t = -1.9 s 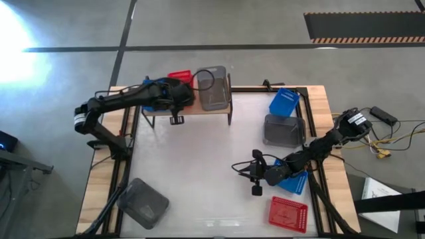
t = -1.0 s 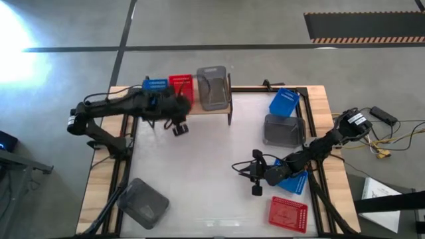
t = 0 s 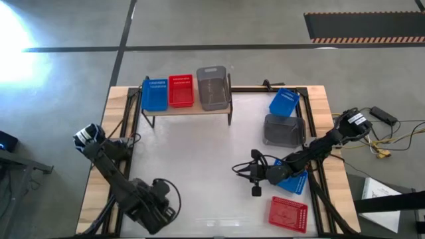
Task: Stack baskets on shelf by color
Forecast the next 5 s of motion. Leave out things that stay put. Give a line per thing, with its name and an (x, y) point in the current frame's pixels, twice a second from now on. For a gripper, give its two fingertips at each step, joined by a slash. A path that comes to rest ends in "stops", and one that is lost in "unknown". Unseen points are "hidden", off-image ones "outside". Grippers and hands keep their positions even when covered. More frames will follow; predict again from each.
gray plastic basket: (143, 203) (143, 203) (152, 201) (191, 176) (209, 161) (209, 161) (209, 161) (208, 161) (208, 128) (210, 81) (213, 83)
robot's left gripper: (160, 202)/(163, 205) (156, 212)/(165, 217) (174, 210)/(174, 210) (209, 188)/(209, 188) (217, 179)/(217, 184) (198, 174)/(201, 181) (186, 176)/(189, 182) (187, 175)/(190, 181) stops
robot's right gripper: (236, 174)/(236, 172) (236, 174)/(236, 172) (236, 174)/(236, 172) (241, 174)/(241, 172) (240, 178)/(239, 176) (218, 185)/(218, 182) (205, 186)/(204, 177) (208, 182)/(208, 181) (219, 139)/(219, 139) (217, 90)/(217, 90) (217, 95)/(217, 95)

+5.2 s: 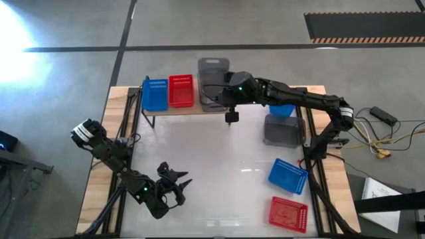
blue plastic basket: (288, 176) (288, 176) (288, 176) (288, 176) (288, 176) (288, 176) (288, 176) (287, 176) (243, 180) (211, 181) (206, 181)
robot's left gripper: (188, 173)/(192, 179) (188, 173)/(192, 179) (188, 173)/(192, 179) (189, 173)/(192, 179) (189, 174)/(192, 179) (190, 172)/(193, 178) (194, 172)/(197, 179) (194, 172)/(197, 179) (195, 173)/(198, 180) (198, 189)/(199, 198) (200, 195)/(198, 203)
robot's right gripper: (218, 95)/(218, 95) (219, 95)/(219, 89) (238, 94)/(239, 90) (229, 94)/(229, 94) (242, 105)/(242, 105) (267, 164)/(267, 164) (277, 180)/(277, 179) (270, 187)/(272, 181) (233, 192)/(233, 192) (209, 195)/(206, 192) (242, 187)/(241, 182)

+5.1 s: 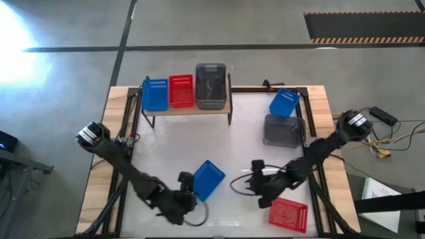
blue plastic basket: (206, 181) (200, 178) (183, 156) (159, 108) (151, 88) (154, 92) stops
red plastic basket: (288, 214) (288, 214) (288, 214) (288, 214) (288, 214) (288, 214) (288, 214) (288, 214) (288, 214) (276, 208) (256, 197)
robot's left gripper: (199, 194)/(198, 202) (199, 192)/(197, 196) (190, 179)/(190, 179) (163, 123)/(163, 123) (150, 105)/(150, 105) (156, 106)/(156, 106) (156, 102)/(156, 106) (152, 98)/(154, 103) (156, 107)/(158, 113) (186, 142)/(187, 148) (201, 164)/(202, 171)
robot's right gripper: (244, 188)/(244, 184) (245, 188)/(245, 185) (241, 192)/(241, 189) (236, 194)/(236, 192) (235, 195)/(234, 193) (235, 195)/(234, 193) (235, 195)/(234, 193) (239, 185)/(240, 183) (257, 192)/(257, 192) (288, 212)/(288, 212) (260, 202)/(260, 202)

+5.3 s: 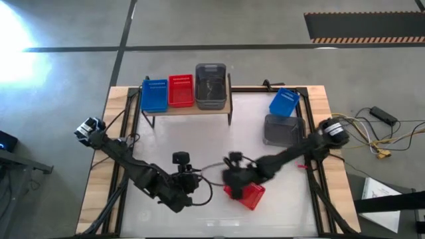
red plastic basket: (244, 191) (243, 190) (241, 189) (225, 185) (220, 184) (220, 183) (219, 178) (218, 172) stops
robot's left gripper: (201, 170)/(201, 177) (196, 177)/(198, 184) (211, 184)/(211, 191) (214, 180)/(215, 188) (211, 183)/(212, 191) (224, 197)/(225, 204) (226, 193)/(228, 204) (224, 184)/(225, 187) (222, 182)/(223, 183) (222, 182)/(223, 190) (222, 185)/(222, 186)
robot's right gripper: (223, 175)/(223, 175) (249, 172)/(249, 172) (265, 200)/(265, 200) (214, 187)/(214, 187) (231, 176)/(231, 176) (263, 172)/(263, 172) (261, 175)/(261, 175) stops

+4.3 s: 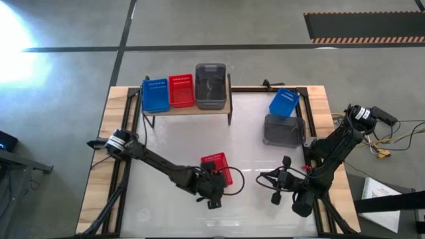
red plastic basket: (216, 171) (216, 169) (217, 170) (213, 168) (202, 163) (181, 112) (173, 82) (179, 86) (181, 89) stops
robot's left gripper: (222, 180)/(223, 188) (222, 183)/(222, 184) (221, 182)/(222, 189) (221, 184)/(221, 186) (206, 177)/(206, 177) (186, 130)/(186, 130) (178, 97)/(178, 97) (183, 99)/(183, 99) (183, 97)/(183, 99) (181, 90)/(183, 95) (192, 115)/(193, 121)
robot's right gripper: (261, 175)/(261, 175) (261, 175)/(261, 175) (261, 176)/(261, 176) (261, 176)/(261, 176) (261, 176)/(261, 176) (261, 175)/(261, 175) (261, 175)/(261, 175) (261, 175)/(261, 175) (261, 176)/(261, 176) (261, 176)/(261, 176) (267, 161)/(267, 161)

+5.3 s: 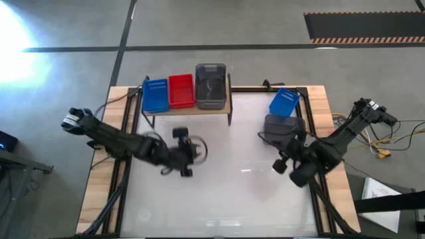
gray plastic basket: (284, 131) (284, 131) (284, 131) (284, 131) (273, 141) (255, 158) (235, 126) (216, 75) (212, 80) (212, 83) (212, 86)
blue plastic basket: (284, 103) (284, 103) (284, 103) (284, 103) (276, 100) (270, 98) stops
robot's left gripper: (200, 144)/(201, 150) (196, 182)/(197, 188) stops
robot's right gripper: (272, 143)/(272, 143) (271, 141)/(275, 137) (260, 131)/(267, 127) (256, 131)/(262, 127) (256, 148)/(256, 148) (262, 192)/(262, 192) (249, 155)/(249, 155) (219, 94)/(219, 94) (218, 96)/(218, 96) (219, 99)/(219, 95) (223, 98)/(223, 91)

